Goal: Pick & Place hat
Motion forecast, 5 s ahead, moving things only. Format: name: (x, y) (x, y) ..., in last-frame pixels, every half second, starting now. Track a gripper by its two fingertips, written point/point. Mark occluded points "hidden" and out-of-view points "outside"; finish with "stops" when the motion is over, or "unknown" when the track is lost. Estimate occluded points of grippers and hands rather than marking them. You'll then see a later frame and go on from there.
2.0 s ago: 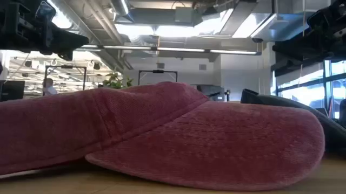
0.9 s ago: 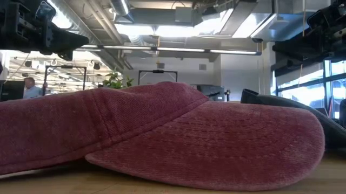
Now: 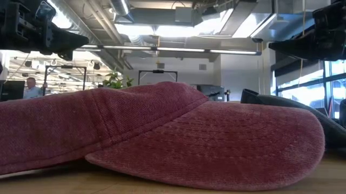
dark blue baseball cap: (291, 119) (291, 119) (291, 119) (291, 119) (291, 119) (290, 117) (289, 115) (248, 74) (218, 17) (228, 14) (231, 19)
robot's left gripper: (88, 41)/(88, 41) (88, 41)/(88, 41) (88, 41)/(88, 41) (88, 41)/(88, 41) (88, 42)/(88, 41) (89, 42)/(89, 42) (89, 42)/(89, 42) (89, 42)/(89, 42) (89, 14)/(89, 14) (91, 14)/(91, 14) (98, 27)/(98, 27)
robot's right gripper: (269, 47)/(268, 47) (274, 35)/(271, 38) (270, 25)/(268, 34) outside (221, 59)/(234, 68) (233, 107)/(249, 108) (244, 112)/(255, 113) (212, 64)/(212, 64) outside outside outside

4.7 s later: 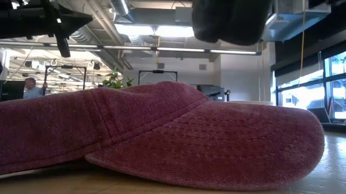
dark blue baseball cap: (230, 17) (231, 20) (231, 23) (227, 12) (223, 3) hidden hidden hidden hidden hidden hidden
robot's left gripper: (93, 19)/(93, 19) (101, 31)/(101, 31) (104, 30)/(104, 30) (116, 23)/(116, 23) outside outside outside outside outside outside outside

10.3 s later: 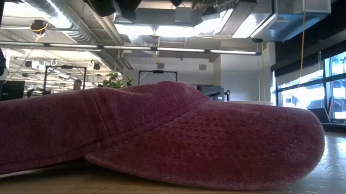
dark blue baseball cap: hidden (212, 5) (244, 23) (243, 42) (241, 61) (239, 80) (247, 81) (251, 84) (248, 88) stops
robot's left gripper: outside outside (166, 6)/outside outside outside (179, 6)/outside (179, 6)/outside (179, 1)/outside outside stops
robot's right gripper: outside outside outside (233, 30)/(233, 30) (237, 63)/(237, 63) (231, 59)/(232, 59) (240, 61)/(240, 61) (238, 63)/(239, 63) (237, 71)/(240, 71) (236, 73)/(238, 73) (234, 71)/(240, 71)

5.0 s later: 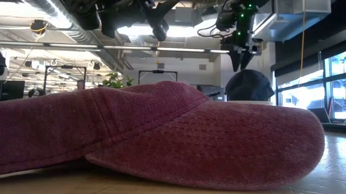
robot's left gripper: outside outside (168, 25)/(167, 11) (138, 58)/(143, 51) (132, 90)/(139, 85) (120, 98)/(128, 95) (111, 120)/(119, 119) (109, 126)/(122, 123) (106, 128)/(124, 123) (108, 130)/(120, 127) (110, 131)/(116, 130)
robot's right gripper: (234, 71)/(240, 71) (219, 45)/(224, 46) (198, 27)/(201, 31) stops

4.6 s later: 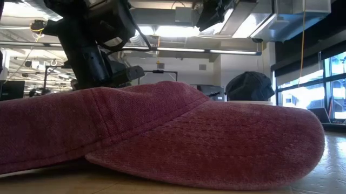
black baseball cap: hidden hidden hidden hidden hidden hidden (212, 21) (221, 11) (219, 12) (218, 13) (214, 16)
robot's left gripper: (108, 131)/(119, 128) (110, 131)/(115, 130) (112, 131)/(113, 130) (117, 129)/(118, 129) (128, 97)/(129, 96) (148, 35)/(148, 34) outside outside outside outside outside
robot's right gripper: (197, 27)/(199, 30) (197, 27)/(199, 30) (197, 27)/(199, 30) (197, 27)/(199, 30) (193, 15)/(193, 22) (181, 13)/(176, 21) outside/(163, 5) outside outside outside outside

